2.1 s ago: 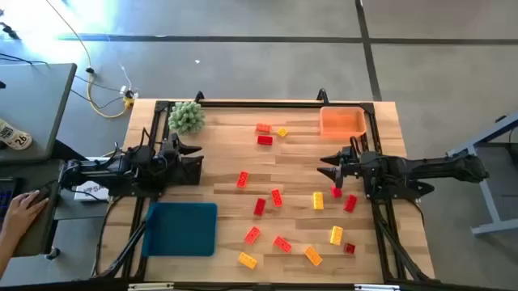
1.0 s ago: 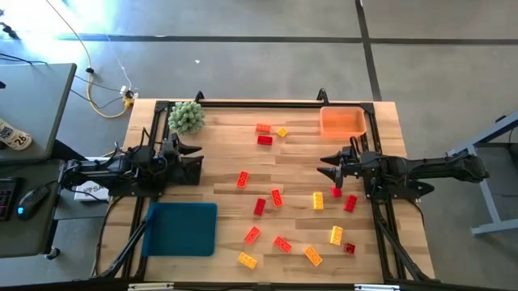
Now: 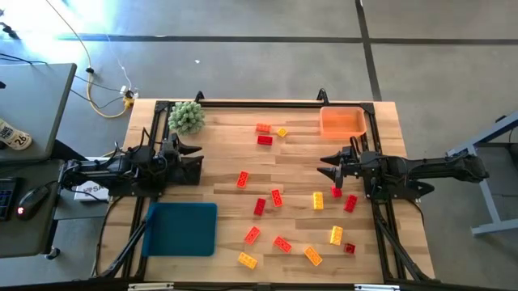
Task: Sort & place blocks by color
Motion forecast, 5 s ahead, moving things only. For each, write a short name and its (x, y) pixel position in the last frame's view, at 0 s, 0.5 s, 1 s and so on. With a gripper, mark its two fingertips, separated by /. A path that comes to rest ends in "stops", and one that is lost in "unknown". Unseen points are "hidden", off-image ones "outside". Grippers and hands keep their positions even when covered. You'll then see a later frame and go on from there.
robot's left gripper: (202, 149)/(204, 157) (202, 149)/(204, 157) (202, 149)/(204, 157) (202, 149)/(204, 157) (202, 149)/(204, 157) (202, 149)/(204, 157) (202, 149)/(204, 157) (202, 149)/(204, 156) (198, 139)/(200, 145) (190, 125)/(195, 133) (208, 117)/(215, 125)

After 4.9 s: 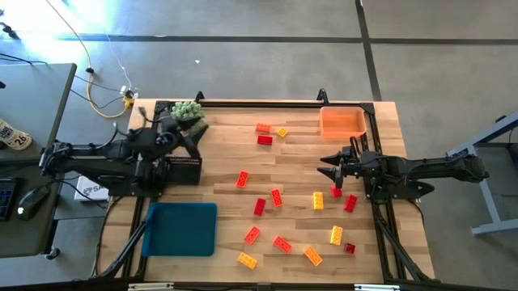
robot's left gripper: (203, 117)/(210, 125) (225, 122)/(233, 129) (234, 147)/(241, 153) (239, 151)/(247, 155) (245, 153)/(252, 157) (246, 166)/(253, 170) (245, 166)/(253, 170) (239, 165)/(248, 170) (239, 171)/(249, 176) (240, 175)/(249, 180) (240, 174)/(244, 177)

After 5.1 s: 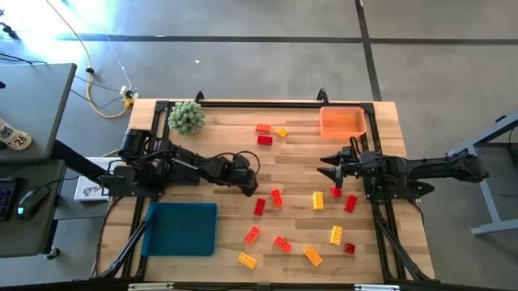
orange-red long brick: hidden hidden (210, 184) (200, 200) (189, 217) (187, 222) (186, 222) (185, 223) (185, 223) (185, 223) hidden
robot's left gripper: (241, 174)/(245, 178) (233, 171)/(237, 175) (212, 173)/(216, 178) (197, 200)/(200, 205) (189, 217)/(192, 223) (188, 219)/(191, 226) (186, 220)/(190, 230) (186, 220)/(190, 230) (188, 219)/(192, 230) (191, 211)/(195, 222) (195, 207)/(199, 218)
robot's right gripper: (317, 169)/(320, 160) (317, 169)/(320, 160) (317, 169)/(320, 160) (317, 169)/(320, 160) (317, 169)/(320, 160) (317, 169)/(320, 160) (317, 168)/(320, 160) (317, 170)/(319, 163) (317, 170)/(317, 163) (320, 170)/(326, 166) (318, 192)/(328, 190)

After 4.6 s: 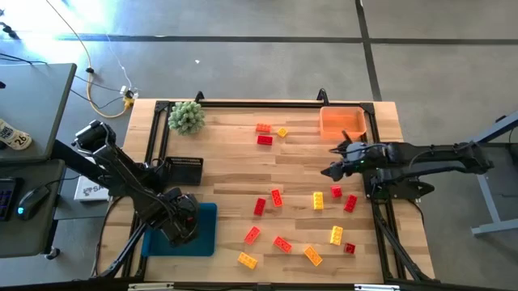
yellow long brick: (318, 200) (318, 200) (318, 200) (318, 200) hidden hidden hidden hidden hidden hidden (338, 119)
robot's left gripper: (192, 210)/(196, 221) (195, 207)/(199, 218) (196, 206)/(199, 217) (196, 206)/(200, 217) (196, 206)/(199, 217) (197, 205)/(200, 216) (200, 199)/(204, 210) (206, 185)/(210, 195) (222, 154)/(226, 165) (230, 124)/(235, 136) (237, 123)/(241, 134)
robot's right gripper: (321, 174)/(328, 170) (315, 193)/(323, 192) (315, 200)/(325, 197) (319, 199)/(331, 194) (314, 201)/(326, 197) (317, 201)/(322, 199) (306, 190)/(311, 186) (301, 156)/(305, 151) (320, 125)/(325, 121) (332, 119)/(337, 116) (333, 120)/(339, 118)

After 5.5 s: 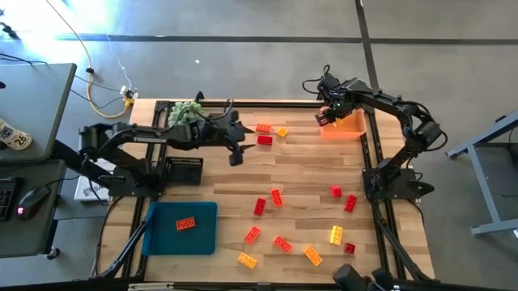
robot's left gripper: (255, 133)/(256, 145) (267, 127)/(268, 138) (266, 124)/(266, 135) (265, 118)/(266, 129) (263, 125)/(264, 135) (261, 131)/(262, 141) (262, 132)/(262, 141) (267, 131)/(267, 141) (268, 133)/(268, 142) (267, 137)/(267, 142) (263, 134)/(263, 139)

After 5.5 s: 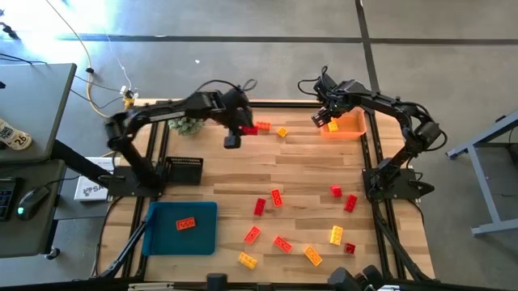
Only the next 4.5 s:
dark red brick: (250, 130) (223, 139) (195, 148) (194, 157) (193, 161) (189, 165) (181, 169) stops
robot's left gripper: (246, 127)/(245, 133) (213, 136)/(214, 142) (188, 147)/(190, 152) (188, 155)/(190, 160) (182, 163)/(186, 167) (181, 169)/(185, 174) (180, 166)/(186, 173) (183, 165)/(189, 172) (200, 152)/(205, 160) (214, 146)/(218, 155)
robot's right gripper: (325, 119)/(333, 114) (320, 124)/(327, 118) (314, 130)/(322, 125) (308, 138)/(316, 133) (307, 139)/(314, 132) (307, 143)/(314, 137) (309, 158)/(315, 151) (304, 154)/(310, 146) (286, 132)/(292, 123) (282, 117)/(289, 109)

